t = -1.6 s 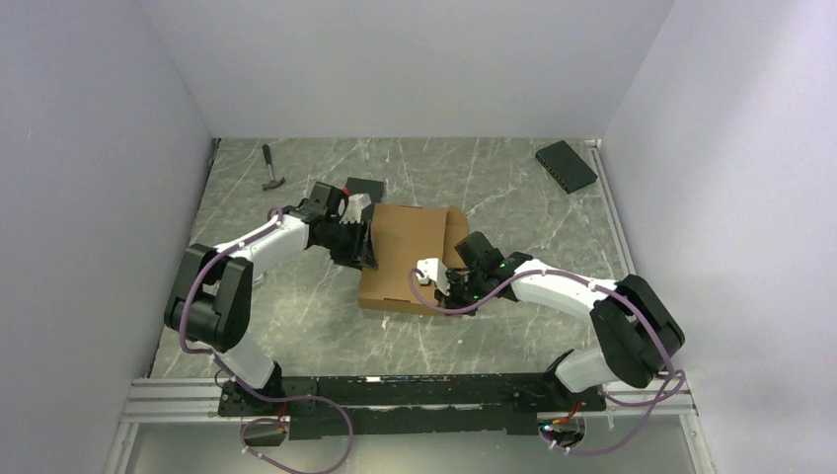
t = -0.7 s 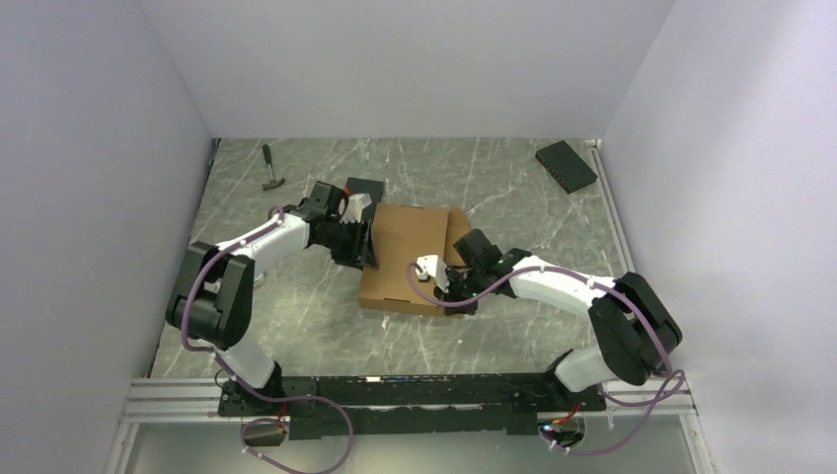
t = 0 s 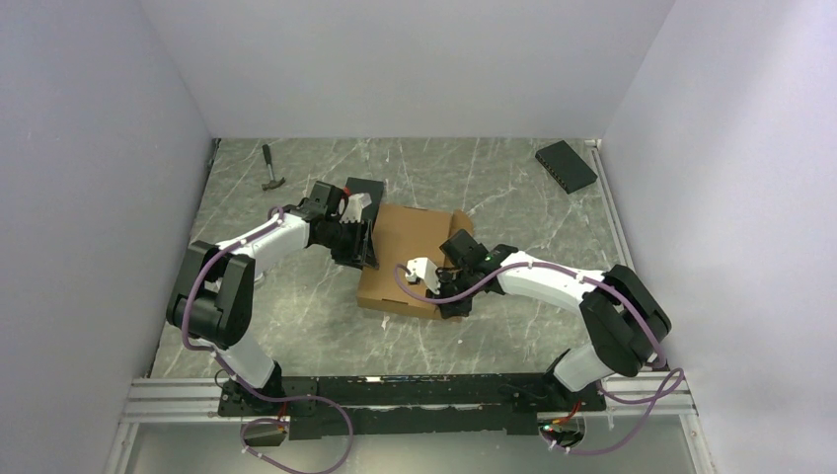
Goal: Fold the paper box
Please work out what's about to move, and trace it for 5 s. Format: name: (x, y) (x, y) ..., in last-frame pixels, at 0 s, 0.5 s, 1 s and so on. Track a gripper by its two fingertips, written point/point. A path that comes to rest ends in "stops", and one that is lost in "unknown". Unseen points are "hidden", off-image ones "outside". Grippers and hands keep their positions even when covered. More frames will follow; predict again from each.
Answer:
robot's right gripper: (443, 315)/(443, 315) (440, 316)/(440, 315) (439, 316)/(439, 315) (438, 316)/(438, 313) (440, 313)/(440, 313) (440, 313)/(440, 313) (440, 313)/(440, 312) (442, 314)/(443, 304) (446, 316)/(448, 298) (457, 313)/(459, 294) (456, 308)/(456, 308)

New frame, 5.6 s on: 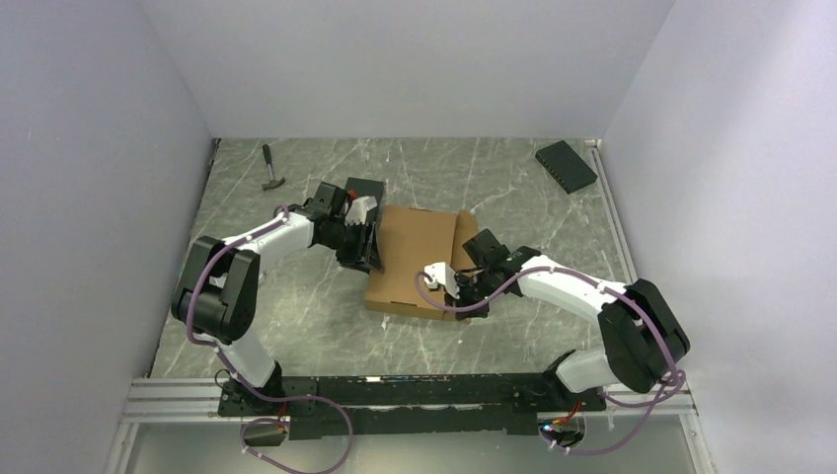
robot's left gripper: (372, 271)/(384, 271) (372, 271)/(383, 271) (372, 271)/(384, 271) (372, 271)/(384, 271) (368, 272)/(388, 271) (339, 244)/(366, 245) (340, 289)/(356, 278) (367, 319)/(380, 311) (369, 315)/(380, 307) (365, 307)/(376, 301) (340, 285)/(353, 278)
robot's right gripper: (456, 317)/(456, 317) (454, 316)/(454, 316) (451, 316)/(451, 316) (447, 316)/(447, 314) (450, 315)/(449, 303) (462, 294)/(463, 276) (465, 262)/(475, 241) (455, 197)/(466, 190) (438, 211)/(446, 208) (448, 223)/(453, 221) (461, 262)/(467, 258)

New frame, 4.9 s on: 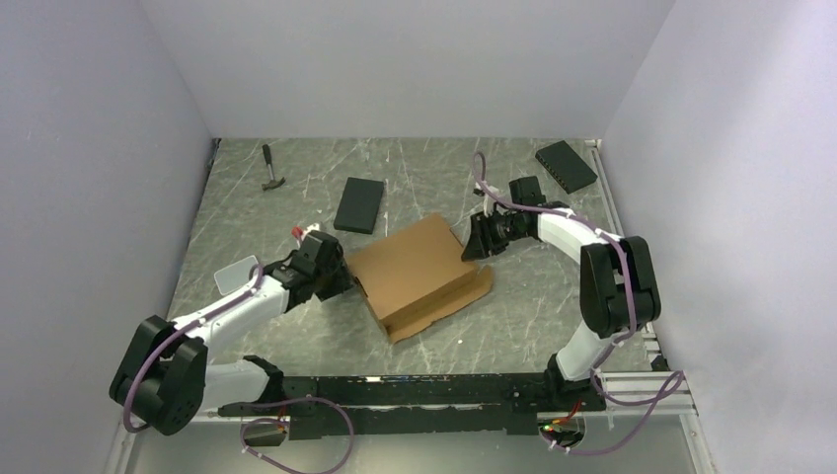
brown cardboard box: (417, 278) (409, 283) (409, 283) (409, 283) (404, 283) (396, 282) stops
robot's left gripper: (341, 288)/(355, 282) (330, 266)/(346, 260) (329, 272)/(357, 263) (341, 284)/(364, 277) (348, 261)/(363, 256) (338, 241)/(356, 237) (348, 258)/(368, 256) (425, 321)/(443, 343) (440, 317)/(458, 335) (427, 324)/(444, 333) (397, 314)/(413, 307)
robot's right gripper: (461, 258)/(468, 255) (459, 284)/(467, 275) (464, 275)/(473, 260) (462, 279)/(469, 272) (455, 285)/(457, 283) (451, 297)/(454, 292) (465, 291)/(469, 274) (473, 288)/(476, 269) (473, 287)/(476, 269) (468, 274)/(478, 255) (453, 243)/(465, 234)

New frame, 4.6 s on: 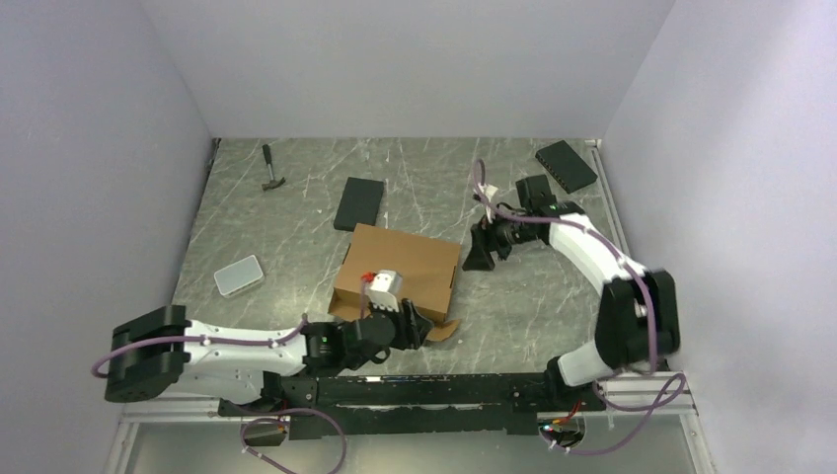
robot's left gripper: (415, 319)/(432, 322) (392, 309)/(407, 300) (387, 307)/(401, 295) (383, 300)/(396, 289) (378, 299)/(400, 294) (433, 325)/(451, 348) (444, 310)/(461, 327) (428, 316)/(454, 340) (433, 320)/(457, 335) (431, 327)/(450, 340) (442, 324)/(456, 334)
robot's right gripper: (463, 266)/(474, 252) (450, 238)/(463, 230) (450, 247)/(459, 242) (458, 261)/(467, 256) (469, 247)/(481, 234) (470, 251)/(480, 235) (470, 252)/(479, 236) stops

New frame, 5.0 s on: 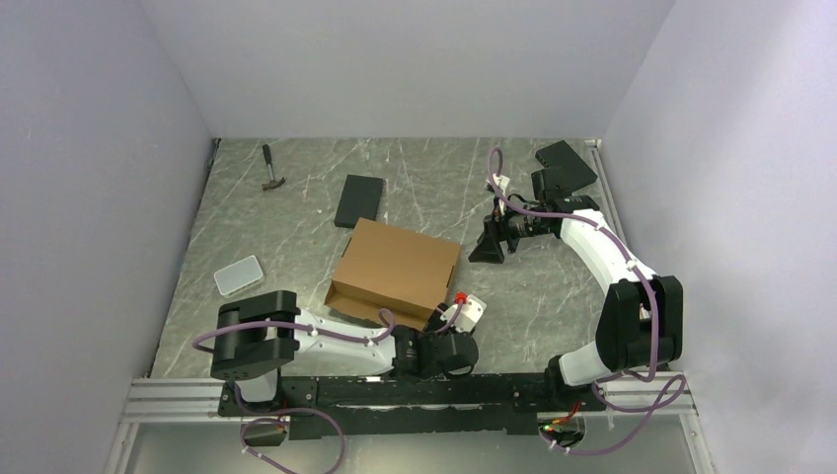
robot's left gripper: (442, 324)/(455, 333) (446, 328)/(446, 328) (433, 329)/(433, 329) (433, 327)/(433, 327) (433, 324)/(433, 324) (433, 323)/(433, 323) (435, 320)/(435, 320) (434, 317)/(434, 317) (433, 315)/(433, 315) (432, 309)/(432, 309) (428, 302)/(440, 307)
robot's right gripper: (470, 258)/(478, 242) (469, 258)/(477, 242) (459, 264)/(469, 249) (453, 258)/(466, 249) (451, 255)/(465, 249) (450, 247)/(463, 245) (446, 245)/(458, 243) (447, 248)/(455, 246) stops

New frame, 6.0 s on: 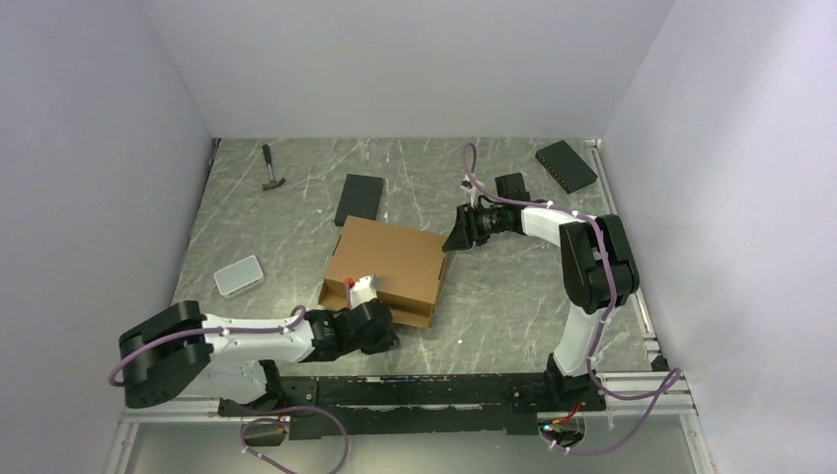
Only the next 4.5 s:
brown cardboard box: (385, 271) (385, 267) (385, 266) (386, 260) (387, 252) (385, 248) (385, 245) (387, 236) stops
black rectangular pad: (360, 202) (360, 202) (360, 202) (362, 196) (366, 185) (369, 179) stops
robot's left gripper: (397, 338)/(397, 338) (411, 311)/(411, 311) (369, 335)/(376, 330) (336, 298)/(338, 296) (349, 274)/(352, 272) (357, 300)/(357, 300) (402, 298)/(402, 298) (434, 283)/(434, 283) (370, 276)/(391, 272) (321, 278)/(347, 258)
robot's right gripper: (442, 249)/(449, 246) (442, 249)/(449, 246) (442, 249)/(449, 246) (442, 249)/(449, 246) (442, 250)/(449, 247) (442, 250)/(449, 248) (441, 249)/(448, 247) (438, 263)/(445, 260) (450, 257)/(460, 234) (428, 289)/(428, 252)

